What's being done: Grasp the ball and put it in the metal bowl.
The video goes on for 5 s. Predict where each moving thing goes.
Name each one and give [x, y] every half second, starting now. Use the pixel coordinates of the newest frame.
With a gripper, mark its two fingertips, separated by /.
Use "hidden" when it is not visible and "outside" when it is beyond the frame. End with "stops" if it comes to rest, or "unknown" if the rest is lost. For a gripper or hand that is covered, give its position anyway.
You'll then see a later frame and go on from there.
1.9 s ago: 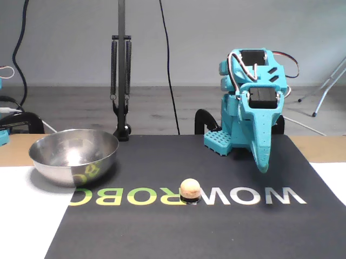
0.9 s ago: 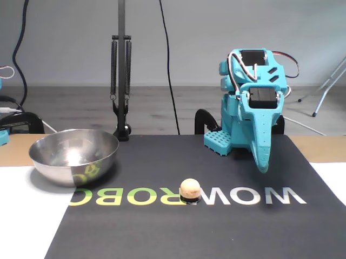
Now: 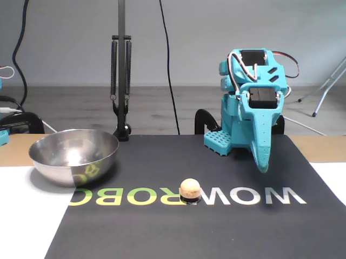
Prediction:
turquoise robot gripper: [263, 170]/[263, 167] [263, 170]/[263, 167] [263, 170]/[263, 167] [263, 169]/[263, 166] [263, 162]/[263, 159] [265, 134]/[266, 131] [267, 123]/[268, 121] [256, 127]/[258, 126] [242, 133]/[246, 134] [237, 137]/[241, 138] [230, 138]/[234, 139]

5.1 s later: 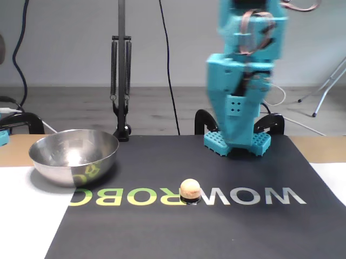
turquoise robot gripper: [227, 138]/[231, 140] [202, 136]/[207, 137] [188, 133]/[192, 133] [183, 145]/[187, 146] [179, 155]/[184, 156] [181, 160]/[187, 162] [183, 165]/[189, 167] [184, 168]/[191, 171] [184, 168]/[193, 172] [184, 168]/[198, 173] [183, 169]/[200, 175]

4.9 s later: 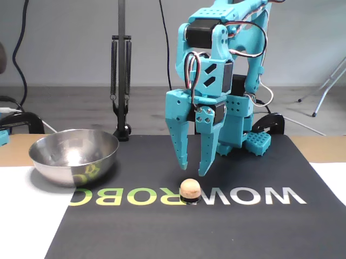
turquoise robot gripper: [184, 168]/[201, 175] [180, 172]/[197, 178] [181, 174]/[199, 180] [182, 174]/[204, 182] [183, 177]/[207, 186] [183, 182]/[206, 191] [182, 188]/[206, 196] [182, 193]/[205, 201] [182, 193]/[204, 201] [182, 193]/[203, 200] [179, 194]/[200, 202]

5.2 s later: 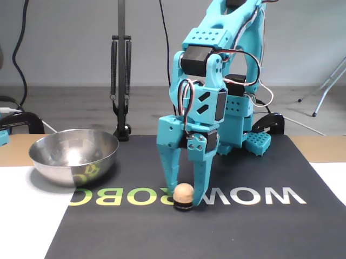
tan ball with black base: [183, 196] [181, 196] [174, 176] [163, 139] [145, 115] [123, 114] [102, 113] [88, 118] [83, 131] [77, 141] [76, 145]
turquoise robot gripper: [172, 196]/[195, 205] [170, 196]/[193, 205] [165, 177]/[186, 186] [156, 141]/[175, 149] [141, 118]/[152, 125] [123, 116]/[125, 123] [105, 115]/[98, 122] [94, 119]/[80, 126] [91, 133]/[72, 139] [87, 143]/[66, 149] [86, 147]/[65, 153]

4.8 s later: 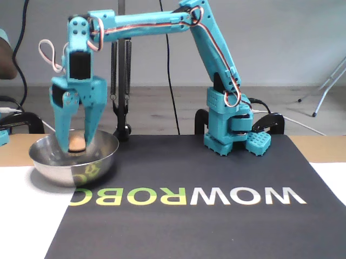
tan ball with black base: [76, 144] [75, 147] [77, 157] [79, 168] [67, 164] [63, 164] [67, 168] stops
turquoise robot gripper: [86, 146]/[65, 152] [85, 148]/[64, 154] [85, 148]/[62, 154] [85, 148]/[61, 154] [85, 148]/[61, 154] [85, 148]/[68, 152] [88, 147]/[83, 146] [98, 139]/[94, 139] [109, 135]/[104, 134] [149, 134]/[144, 135] [214, 138]/[210, 140]

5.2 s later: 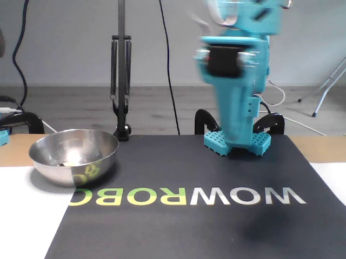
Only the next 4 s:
turquoise robot gripper: [240, 140]/[237, 141] [290, 141]/[291, 141] [306, 144]/[306, 141] [297, 163]/[297, 158] [289, 170]/[289, 165] [285, 168]/[284, 164] [278, 169]/[277, 166] stops

